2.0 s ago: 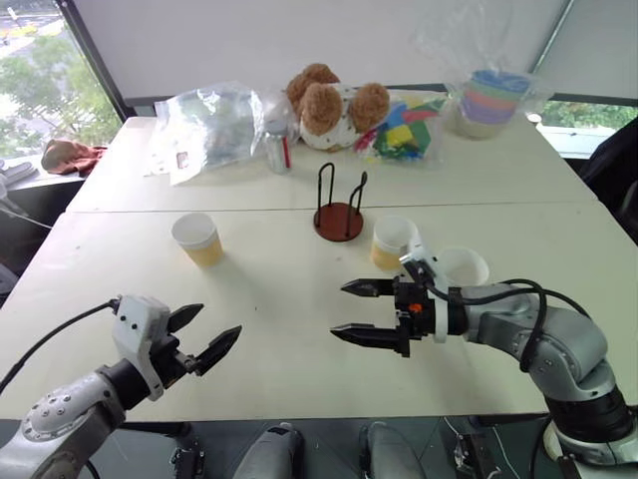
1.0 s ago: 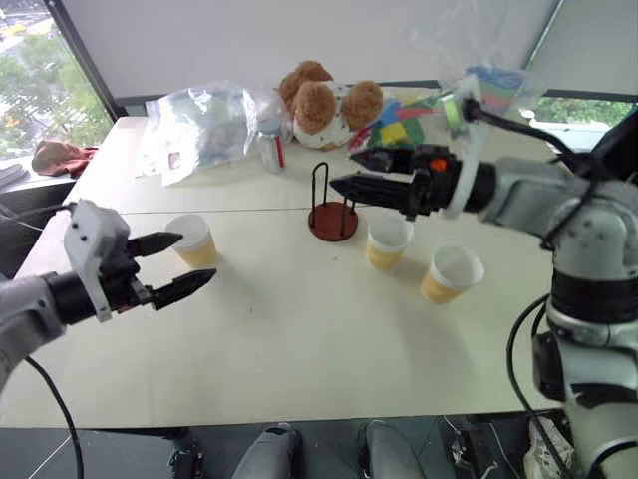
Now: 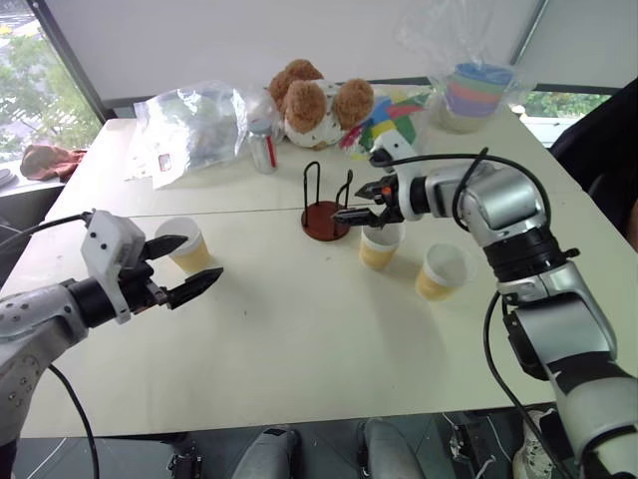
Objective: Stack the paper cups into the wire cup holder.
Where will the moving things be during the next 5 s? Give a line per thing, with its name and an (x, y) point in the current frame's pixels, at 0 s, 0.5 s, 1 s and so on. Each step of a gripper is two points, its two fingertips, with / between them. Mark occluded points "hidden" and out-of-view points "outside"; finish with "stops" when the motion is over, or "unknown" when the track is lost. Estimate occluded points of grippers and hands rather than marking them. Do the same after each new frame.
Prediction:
wire cup holder with wooden base: (326, 211) (326, 211) (320, 199) (297, 255) (299, 271) stops
yellow and white paper cup: (381, 242) (381, 242) (379, 240) hidden (379, 239) (379, 239) (379, 239) (381, 239) (333, 209) (294, 205) (292, 235)
left gripper: (188, 237)/(224, 267) (193, 231)/(229, 262) (192, 231)/(228, 262) (187, 247)/(215, 289) (192, 239)/(221, 279) (218, 244)/(239, 288) (240, 236)/(257, 287) (238, 236)/(257, 285) (214, 241)/(234, 287) (196, 244)/(217, 287) (206, 249)/(229, 289)
right gripper: (354, 194)/(330, 217) (335, 200)/(320, 212) (323, 188)/(316, 193) (300, 246)/(297, 252) (306, 250)/(295, 276) (365, 249)/(360, 284) (382, 224)/(381, 259) (378, 246)/(374, 255) (335, 213)/(329, 232) (300, 201)/(294, 229) (303, 210)/(309, 243)

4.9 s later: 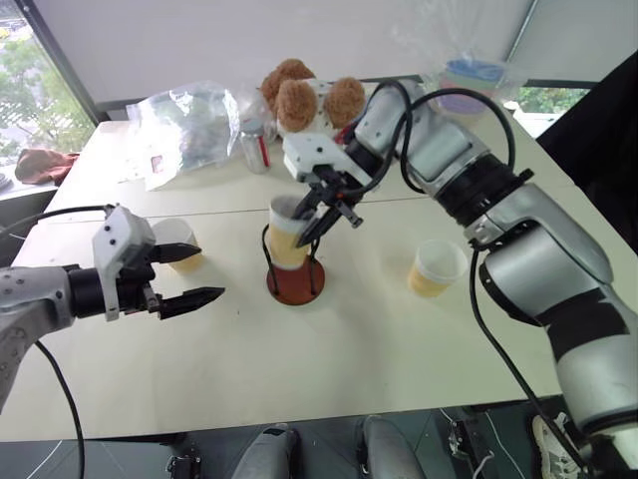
yellow and white paper cup: (290, 232) (305, 257) (293, 257) (293, 257) (289, 259) (284, 260) (283, 260) (283, 260) (283, 260) (288, 260) (291, 259)
yellow and white paper cup: (438, 268) (452, 272) (437, 266) (432, 269) (401, 233) (312, 198) (288, 205) (286, 216) (283, 247) (287, 254) (290, 253)
yellow and white paper cup: (176, 245) (191, 241) (173, 246) (173, 246) hidden (165, 250) (165, 250) (165, 250) (165, 250) (171, 248) (173, 247)
left gripper: (202, 249)/(225, 289) (229, 243)/(250, 289) (277, 252)/(288, 306) (274, 255)/(287, 306) (241, 251)/(257, 297) (204, 251)/(226, 295) (192, 258)/(216, 300) (195, 255)/(219, 297) (195, 248)/(219, 289) (155, 216)/(177, 261) (158, 220)/(166, 265)
right gripper: (292, 218)/(296, 247) (372, 165)/(394, 215) (431, 251)/(445, 295) (429, 269)/(433, 288) (405, 231)/(403, 242) (324, 194)/(322, 209) (298, 204)/(299, 219) (299, 213)/(301, 227) (280, 203)/(305, 234) (315, 203)/(329, 248) (340, 214)/(342, 265)

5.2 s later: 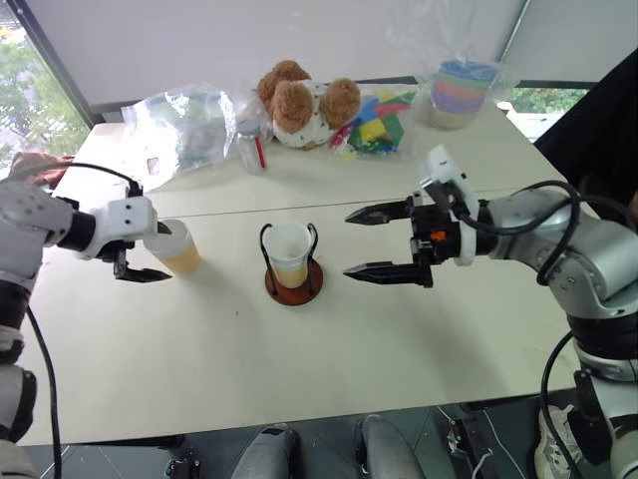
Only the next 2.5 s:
yellow and white paper cup: (172, 247) (177, 246) (203, 202) (283, 201) (289, 221) (294, 245)
left gripper: (172, 233)/(172, 276) (178, 246)/(181, 261) (201, 204)/(204, 214) (272, 197)/(278, 216) (285, 212)/(282, 230) (301, 192)/(285, 223)
right gripper: (344, 221)/(342, 272) (348, 220)/(346, 271) (371, 212)/(367, 261) (405, 197)/(393, 244) (405, 199)/(390, 245) (404, 201)/(389, 246)

